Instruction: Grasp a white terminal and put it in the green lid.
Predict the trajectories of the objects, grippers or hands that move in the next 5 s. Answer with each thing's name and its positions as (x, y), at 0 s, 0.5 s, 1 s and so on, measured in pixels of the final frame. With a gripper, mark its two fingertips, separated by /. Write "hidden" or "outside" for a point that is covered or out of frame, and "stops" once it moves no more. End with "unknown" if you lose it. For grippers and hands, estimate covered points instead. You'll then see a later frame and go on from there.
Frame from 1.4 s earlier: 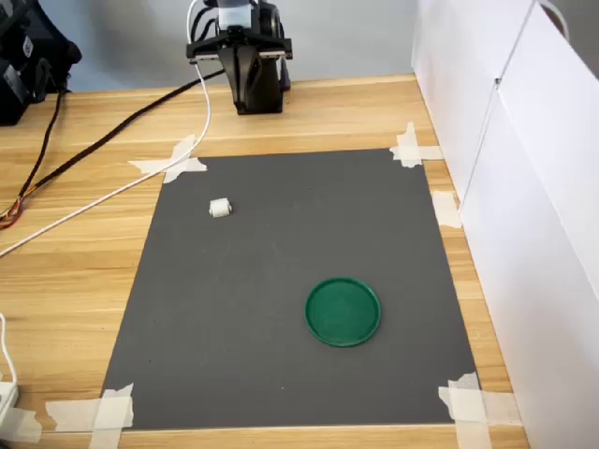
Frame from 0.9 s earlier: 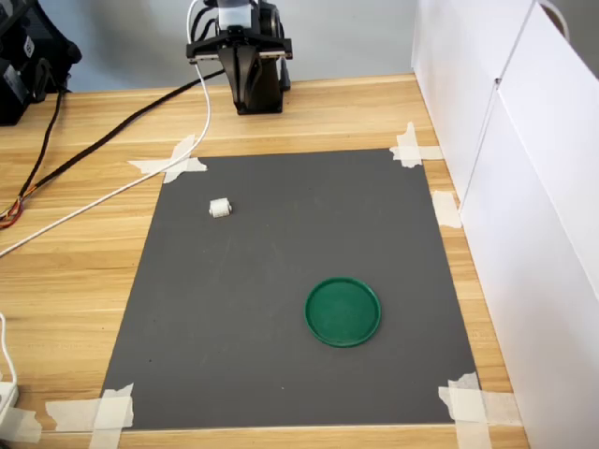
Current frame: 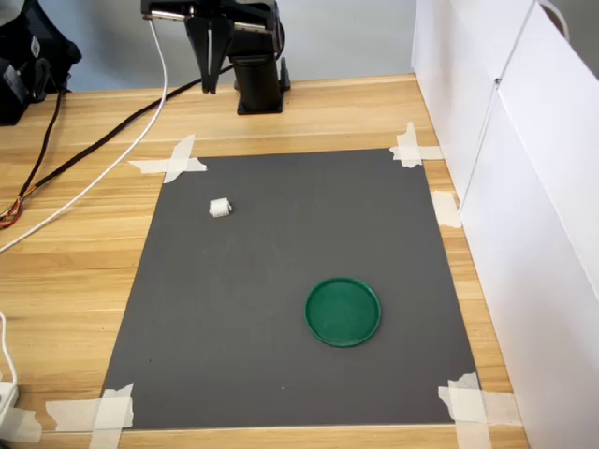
gripper: (209, 94)/(209, 94) (224, 133)/(224, 133) (230, 145)/(230, 145) (225, 149)/(219, 155) (233, 144)/(201, 179) (231, 161)/(205, 194) (236, 178)/(209, 211) (233, 187)/(203, 218) (237, 189)/(209, 222) (235, 192)/(209, 222) (229, 197)/(211, 218)

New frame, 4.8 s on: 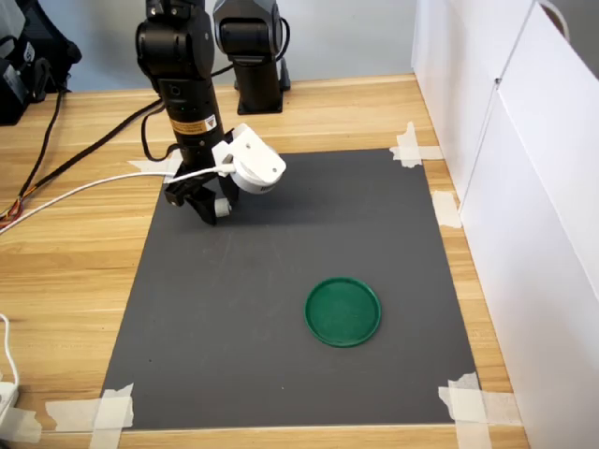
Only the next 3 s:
white terminal: (220, 208) (222, 207) (288, 232) (331, 286) (334, 299) stops
gripper: (233, 194)/(210, 221) (230, 197)/(213, 215) (288, 215)/(267, 238) (346, 275)/(328, 300) (341, 284)/(323, 310) (340, 247)/(306, 284) (234, 148)/(234, 148)

